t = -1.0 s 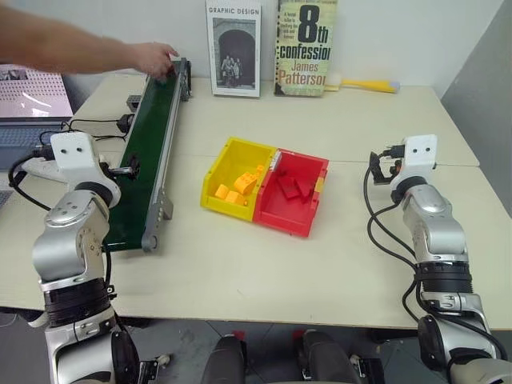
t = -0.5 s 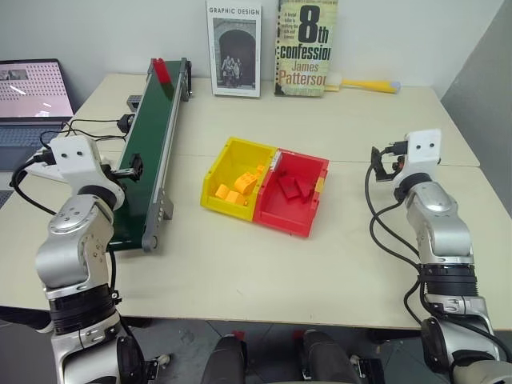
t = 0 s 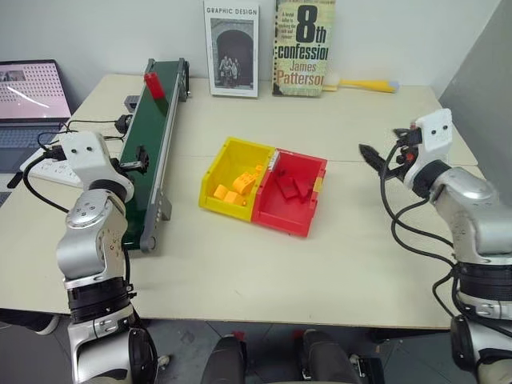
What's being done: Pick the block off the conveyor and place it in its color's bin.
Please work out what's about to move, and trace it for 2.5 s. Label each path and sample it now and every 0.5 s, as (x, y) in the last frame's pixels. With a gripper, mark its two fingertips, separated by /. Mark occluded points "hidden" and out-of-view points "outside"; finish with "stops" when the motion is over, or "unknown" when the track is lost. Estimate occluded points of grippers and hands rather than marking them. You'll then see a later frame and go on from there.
red block: (154, 85) (149, 102) (144, 121) (139, 140) (137, 155) (211, 120)
left gripper: (141, 166)/(106, 167) (147, 165)/(113, 166) (148, 164)/(119, 165) (147, 161)/(125, 163) (146, 159)/(130, 160) (222, 119)/(205, 111)
right gripper: (359, 145)/(393, 131) (316, 177)/(334, 146) (315, 177)/(332, 146) (314, 177)/(332, 146) (314, 178)/(331, 146) (329, 186)/(348, 150)

